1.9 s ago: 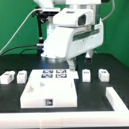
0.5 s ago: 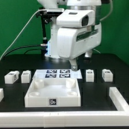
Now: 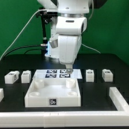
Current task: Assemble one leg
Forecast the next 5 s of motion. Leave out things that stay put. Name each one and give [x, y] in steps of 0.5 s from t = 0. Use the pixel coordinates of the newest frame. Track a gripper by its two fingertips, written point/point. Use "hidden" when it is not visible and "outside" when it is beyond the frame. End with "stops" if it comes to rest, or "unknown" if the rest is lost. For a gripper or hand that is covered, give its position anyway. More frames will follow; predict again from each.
white square tabletop: [53, 92] [53, 92] [53, 92] [53, 92] [53, 92] [55, 92] [63, 93] [83, 98] [88, 100] stops
gripper: [70, 72]/[73, 64] [67, 72]/[68, 64] [58, 77]/[56, 70] [59, 85]/[57, 76] [58, 83]/[58, 78] [58, 81]/[58, 80] [65, 82]/[65, 81] [85, 87]/[85, 86] [87, 88]/[86, 86] [87, 92]/[84, 83] [87, 92]/[84, 83]

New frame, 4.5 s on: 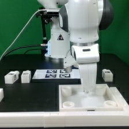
white table leg with tags: [107, 75] [107, 75] [107, 75] [107, 75] [107, 75] [107, 75] [107, 75] [107, 75] [108, 75] [108, 75] [109, 69]
gripper: [87, 92]/[84, 83] [87, 92]/[84, 83] [92, 78]/[91, 70] [88, 79]/[94, 72] [91, 74]/[108, 71] [102, 73]/[119, 72] [102, 76]/[119, 75] [101, 75]/[118, 74] [101, 78]/[117, 77] [105, 78]/[113, 77] [105, 72]/[112, 72]

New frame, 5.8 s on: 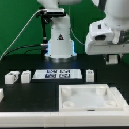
white table leg with tags: [111, 59] [107, 61] [103, 63] [104, 67] [105, 71] [104, 75] [108, 81] [112, 85] [112, 89] [112, 90] [111, 91]
gripper: [109, 60]/[117, 60] [102, 58]/[110, 57] [99, 58]/[108, 57] [102, 60]/[112, 58] [100, 62]/[110, 61] [94, 66]/[104, 66] [103, 73]/[114, 72] [108, 79]/[118, 77] [107, 82]/[117, 80] [106, 83]/[117, 82] [102, 84]/[121, 82]

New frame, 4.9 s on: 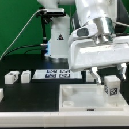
gripper: [104, 84]/[119, 82] [100, 85]/[122, 81] [93, 83]/[116, 80] [92, 82]/[115, 77] [99, 81]/[123, 75] [97, 86]/[120, 80] [103, 85]/[114, 82] [103, 84]/[114, 83] [108, 82]/[118, 84] [108, 82]/[120, 86] [100, 84]/[125, 85]

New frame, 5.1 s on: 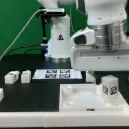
gripper: [99, 85]/[125, 84] [100, 88]/[122, 81] [105, 87]/[117, 83] [105, 86]/[116, 85] [104, 85]/[114, 88] [109, 84]/[116, 88] [102, 84]/[122, 89] [99, 85]/[124, 85] [99, 87]/[122, 84] [105, 86]/[116, 85] [107, 85]/[119, 87]

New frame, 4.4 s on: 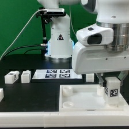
gripper: [105, 86]/[117, 85] [107, 85]/[118, 86] [111, 84]/[119, 88] [112, 84]/[120, 90] [100, 84]/[124, 89] [98, 86]/[123, 84] [104, 86]/[117, 85] [106, 85]/[117, 85] [108, 84]/[118, 88] [112, 83]/[118, 88] [106, 81]/[123, 91]

